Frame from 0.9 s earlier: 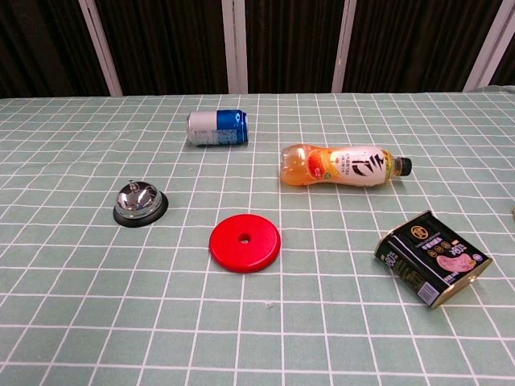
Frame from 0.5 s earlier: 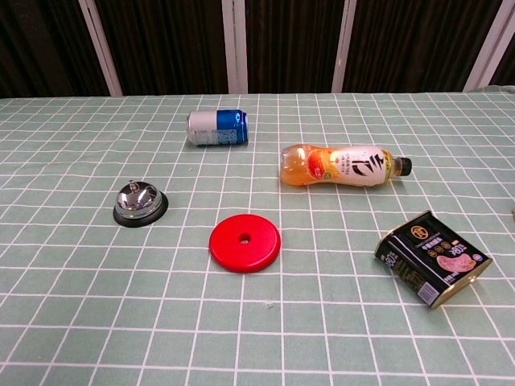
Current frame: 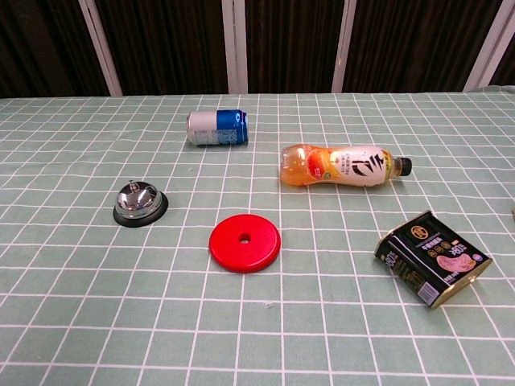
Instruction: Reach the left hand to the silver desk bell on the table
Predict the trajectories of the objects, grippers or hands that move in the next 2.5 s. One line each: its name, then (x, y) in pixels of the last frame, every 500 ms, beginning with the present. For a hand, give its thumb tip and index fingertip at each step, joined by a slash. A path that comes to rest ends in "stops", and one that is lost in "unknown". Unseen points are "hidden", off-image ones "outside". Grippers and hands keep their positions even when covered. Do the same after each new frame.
left robot hand: outside outside (76, 196)/(123, 151) (92, 211)/(136, 170) (93, 226)/(136, 179) (93, 187)/(133, 98)

